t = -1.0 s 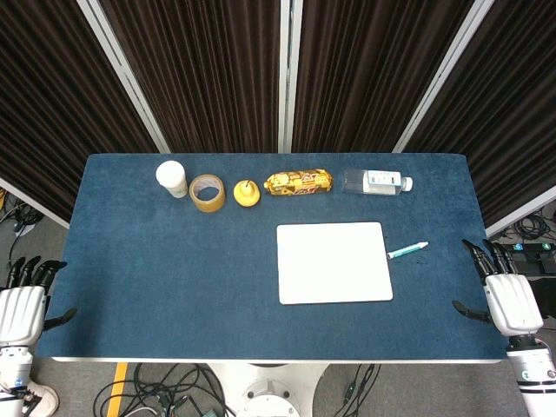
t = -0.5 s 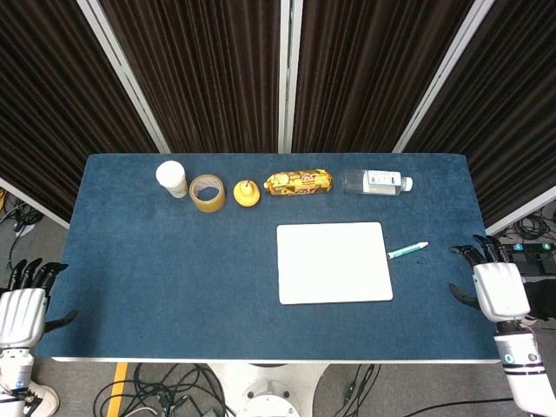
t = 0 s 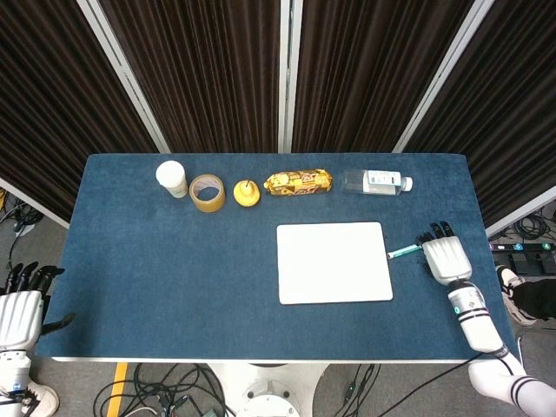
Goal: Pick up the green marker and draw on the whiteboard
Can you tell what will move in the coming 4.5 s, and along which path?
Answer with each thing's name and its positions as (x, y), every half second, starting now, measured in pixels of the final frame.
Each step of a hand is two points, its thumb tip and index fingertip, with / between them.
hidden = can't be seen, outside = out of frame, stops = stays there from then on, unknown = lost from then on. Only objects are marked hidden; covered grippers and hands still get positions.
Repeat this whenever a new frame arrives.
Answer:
green marker: (407, 250) (407, 250) (403, 245) (326, 253) (299, 250) (315, 248) (346, 240) (371, 235) hidden (364, 249)
right robot hand: (424, 263)/(416, 242) (394, 257)/(387, 240) (388, 252)/(383, 236) (318, 254)/(316, 244) (296, 248)/(297, 241) (314, 246)/(314, 238) (339, 241)/(338, 231) (356, 244)/(351, 232) (351, 252)/(344, 238) (367, 252)/(354, 229)

